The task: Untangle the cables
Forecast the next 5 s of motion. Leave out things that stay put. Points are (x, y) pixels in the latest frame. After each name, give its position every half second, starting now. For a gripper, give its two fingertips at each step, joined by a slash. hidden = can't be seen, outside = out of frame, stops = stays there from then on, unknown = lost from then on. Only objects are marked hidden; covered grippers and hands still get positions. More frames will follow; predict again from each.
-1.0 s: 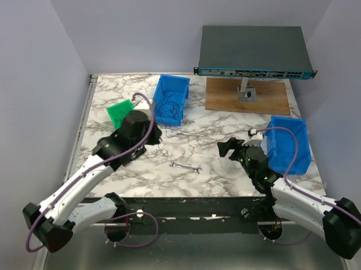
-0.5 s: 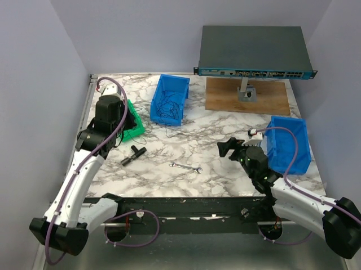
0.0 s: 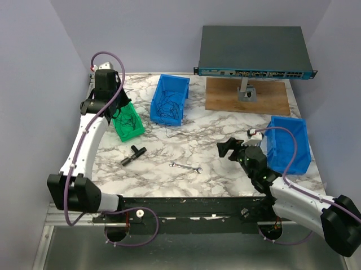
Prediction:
thin dark looped cable: (169, 112) (169, 112) (169, 112) (169, 112) (169, 112) (168, 109) (168, 107) (168, 105) stops
robot's left gripper: (126, 98)/(126, 98) (128, 120)/(128, 120) (121, 119)/(131, 111) (151, 132)/(164, 129) (167, 128)/(171, 127) (159, 97)/(159, 97) (161, 86)/(161, 86) (158, 102)/(171, 103) (146, 111)/(166, 111) (121, 130)/(142, 131) (110, 128)/(129, 127)
robot's right gripper: (218, 143)/(233, 144) (218, 143)/(233, 144) (218, 142)/(233, 144) (218, 143)/(233, 144) (218, 143)/(233, 144) (218, 143)/(233, 145) (218, 144)/(232, 145) (218, 144)/(232, 145) (217, 142)/(233, 142) (233, 128)/(249, 128) (244, 124)/(262, 125)

